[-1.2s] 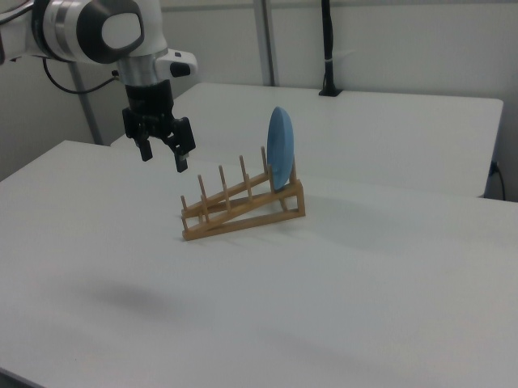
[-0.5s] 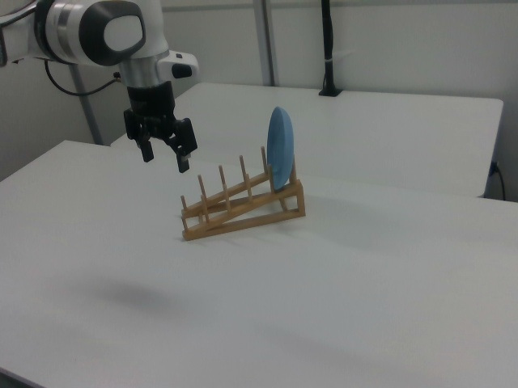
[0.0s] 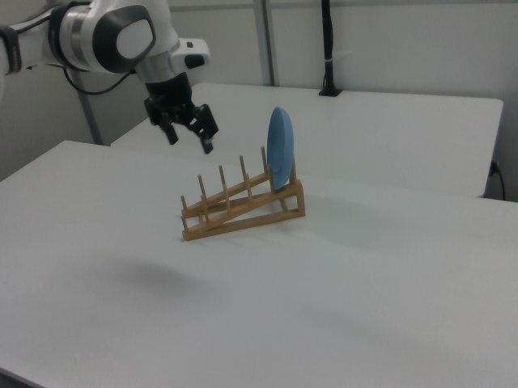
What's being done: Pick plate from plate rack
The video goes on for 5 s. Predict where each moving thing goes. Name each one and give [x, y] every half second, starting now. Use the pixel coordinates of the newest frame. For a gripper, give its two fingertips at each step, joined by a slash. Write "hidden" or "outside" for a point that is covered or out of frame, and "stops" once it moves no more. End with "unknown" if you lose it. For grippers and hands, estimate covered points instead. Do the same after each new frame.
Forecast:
blue plate: [281, 149] [281, 149] [281, 149] [281, 149] [281, 149] [281, 146] [282, 141] [283, 136] [281, 119] [266, 116] [243, 133]
gripper: [208, 152]/[176, 144] [256, 99]/[224, 108] [276, 92]/[248, 111] [289, 101]/[266, 119] [297, 111]/[279, 127] [297, 116]/[287, 124] [293, 119]/[291, 120] [295, 113]/[293, 115] [291, 89]/[289, 91] [282, 47]/[280, 49] [270, 58]/[267, 59]

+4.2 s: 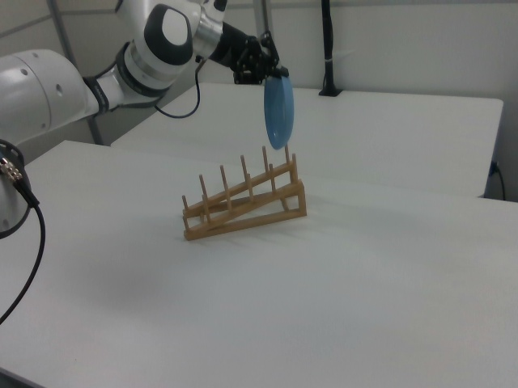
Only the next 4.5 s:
blue plate: [278, 107] [255, 124] [233, 140] [216, 164] [230, 219] [244, 274] [253, 284] [259, 289] stops
gripper: [287, 73]/[286, 75] [275, 35]/[273, 37] [266, 96]/[263, 96] [249, 168]/[246, 167] [255, 229]/[252, 227] [285, 282]/[282, 280] [300, 302]/[297, 300] [319, 284]/[290, 270] [250, 207]/[213, 197] [212, 169]/[173, 162]

